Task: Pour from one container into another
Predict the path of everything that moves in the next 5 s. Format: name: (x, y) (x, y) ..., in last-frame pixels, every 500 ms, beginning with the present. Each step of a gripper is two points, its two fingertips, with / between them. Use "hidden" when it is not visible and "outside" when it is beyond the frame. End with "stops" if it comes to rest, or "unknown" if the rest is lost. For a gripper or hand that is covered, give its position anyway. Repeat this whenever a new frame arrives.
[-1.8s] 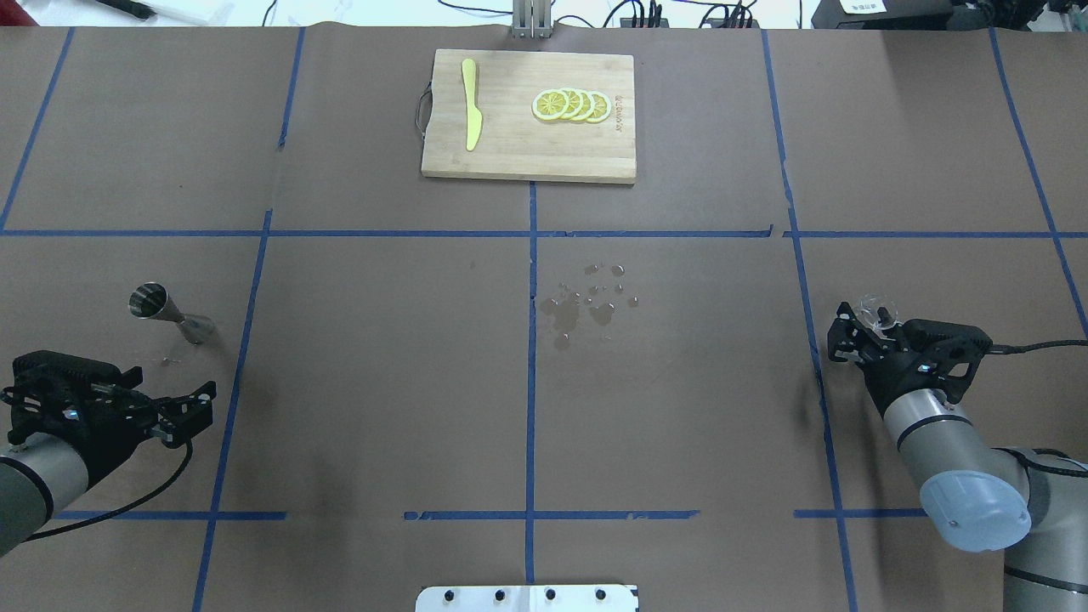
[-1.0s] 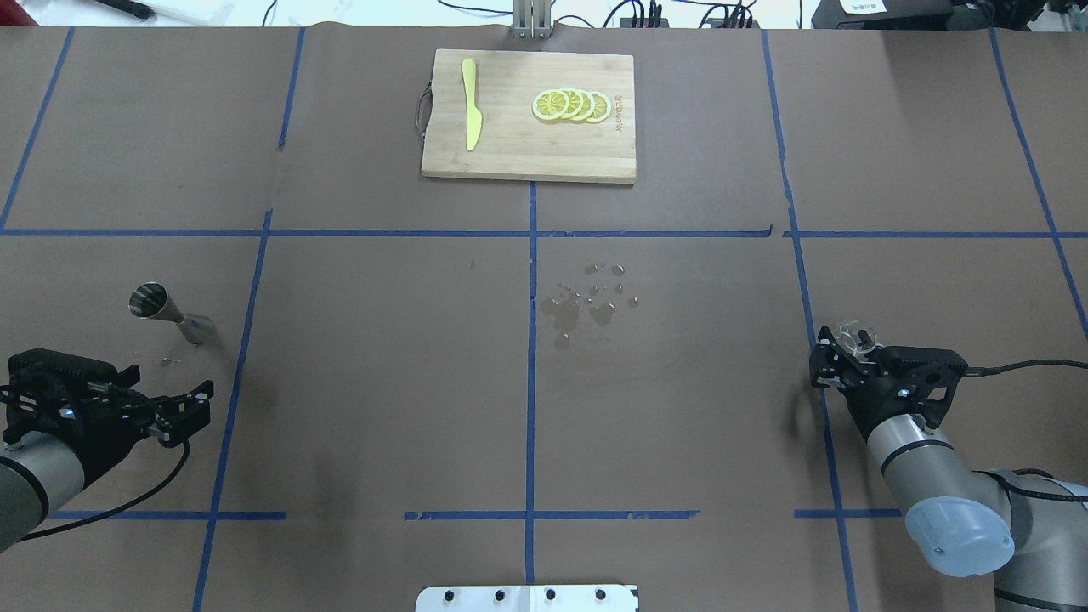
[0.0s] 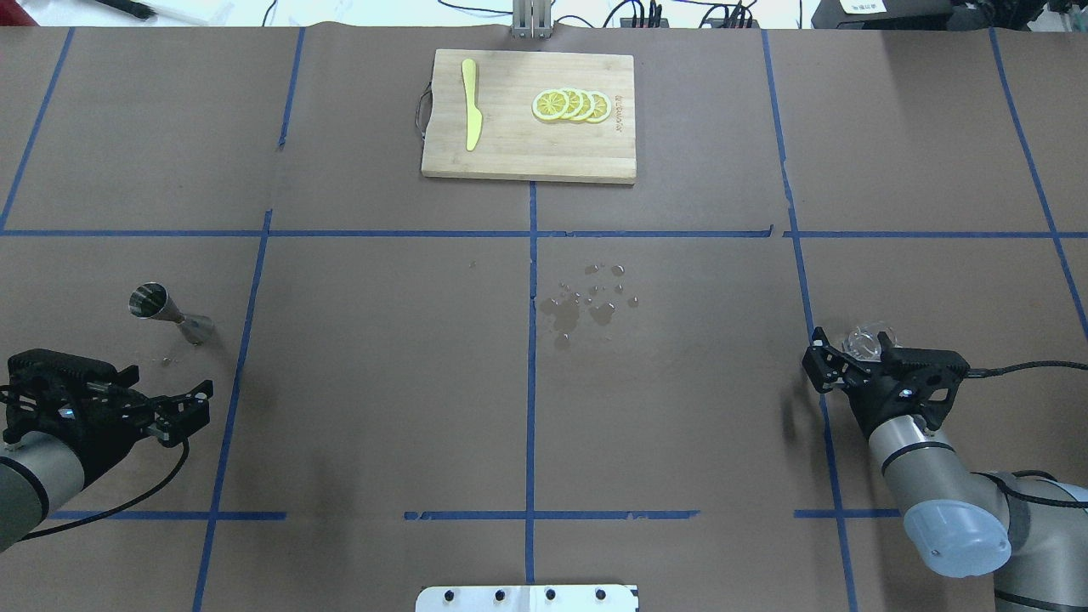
robot's left gripper: (141, 375)/(209, 389) (142, 375)/(210, 389) (146, 375)/(213, 389) (149, 374)/(216, 389) (157, 385)/(223, 401) (164, 403)/(227, 422) (161, 420)/(223, 441) (135, 423)/(195, 448) (114, 440)/(167, 465) (81, 432)/(125, 466) (53, 325)/(98, 356)
robot's right gripper: (813, 330)/(870, 333) (811, 330)/(873, 334) (815, 331)/(877, 334) (820, 331)/(883, 335) (839, 348)/(902, 351) (857, 380)/(922, 383) (853, 424)/(919, 427) (881, 458)/(965, 465) (930, 418)/(1025, 417) (972, 354)/(1070, 338) (1033, 275)/outside

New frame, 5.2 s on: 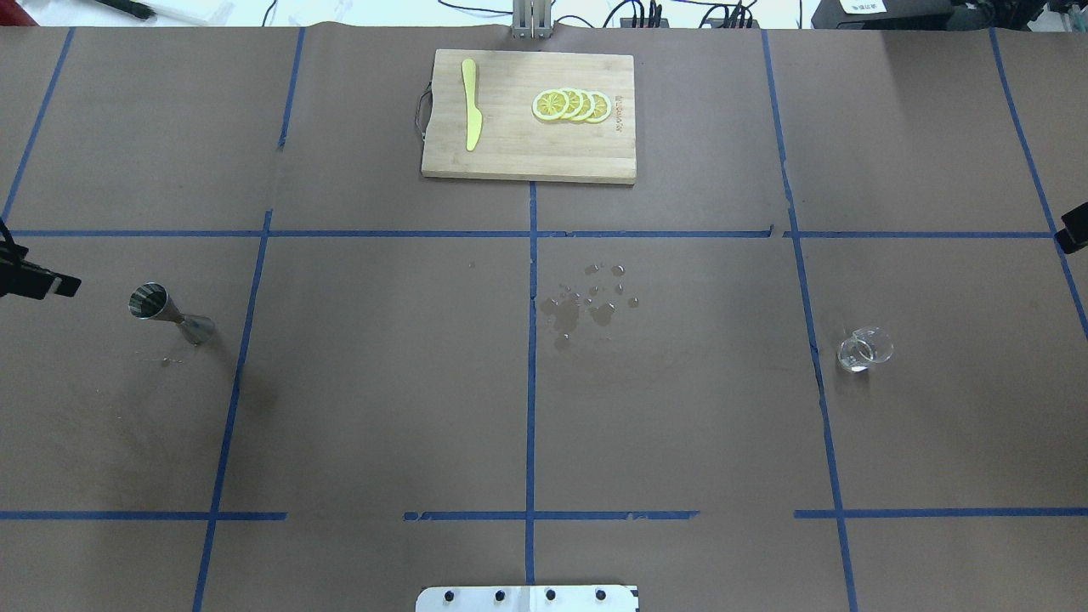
robot's left gripper: (25, 260)/(73, 290) outside/(4, 167) outside outside outside outside outside outside stops
robot's right gripper: (1063, 243)/outside outside outside outside outside outside outside outside stops

